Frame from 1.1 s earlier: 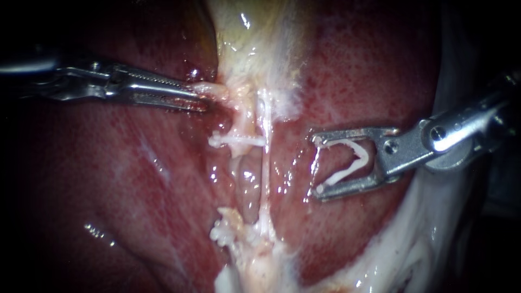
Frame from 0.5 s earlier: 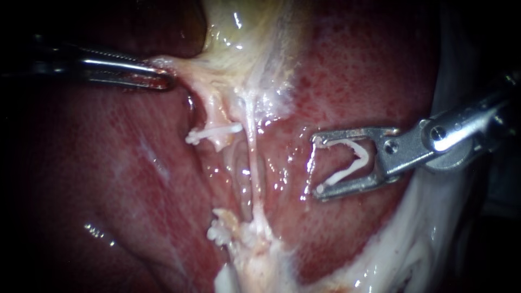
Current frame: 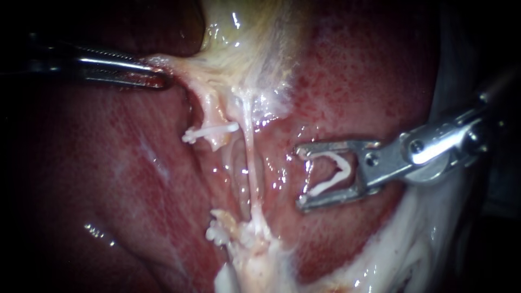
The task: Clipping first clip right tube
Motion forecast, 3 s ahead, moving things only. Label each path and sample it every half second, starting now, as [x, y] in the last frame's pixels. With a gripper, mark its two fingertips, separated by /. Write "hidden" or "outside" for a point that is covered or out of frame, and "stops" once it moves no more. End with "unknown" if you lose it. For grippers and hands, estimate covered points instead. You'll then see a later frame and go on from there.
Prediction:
white surgical clip: [326, 175] [300, 188] [274, 201] [262, 217] [258, 222] [250, 219] [243, 214]
right gripper: [296, 151]/[299, 207] [271, 167]/[273, 219] [247, 183]/[248, 231] [234, 200]/[237, 246] [229, 208]/[232, 251] [220, 210]/[223, 239] [211, 212]/[214, 224]

